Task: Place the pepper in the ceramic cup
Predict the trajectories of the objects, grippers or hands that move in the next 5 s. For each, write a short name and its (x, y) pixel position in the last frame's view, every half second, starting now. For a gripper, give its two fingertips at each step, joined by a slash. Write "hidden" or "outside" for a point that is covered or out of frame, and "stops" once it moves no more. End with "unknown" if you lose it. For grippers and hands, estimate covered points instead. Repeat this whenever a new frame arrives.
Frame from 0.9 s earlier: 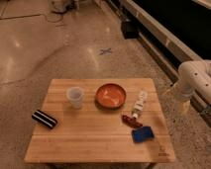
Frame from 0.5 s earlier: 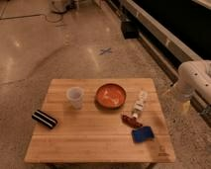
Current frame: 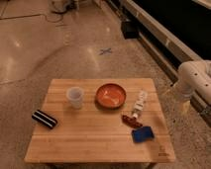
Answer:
robot's right gripper: (178, 112)/(160, 96) (178, 112)/(160, 96) (178, 112)/(160, 96) (178, 112)/(160, 96) (168, 112)/(149, 98) (155, 113)/(133, 105) (147, 116)/(125, 113) (143, 121)/(123, 121) (141, 120)/(121, 121) (137, 122)/(125, 124) (131, 124)/(129, 124)

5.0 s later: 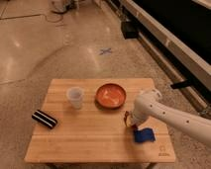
dark red pepper: (130, 121) (132, 118) (130, 116) (130, 115) (119, 109) (105, 103) (90, 97) (78, 92) (77, 93) (75, 94) (75, 94)
robot's right gripper: (131, 124)/(129, 124) (130, 122)/(129, 123) (128, 120)/(127, 120) (128, 120)/(127, 120) (118, 114)/(117, 114) (99, 106)/(98, 107) (86, 100)/(84, 101) (80, 96)/(76, 98) (82, 89)/(68, 99) (84, 88)/(68, 99) (86, 89)/(70, 100)

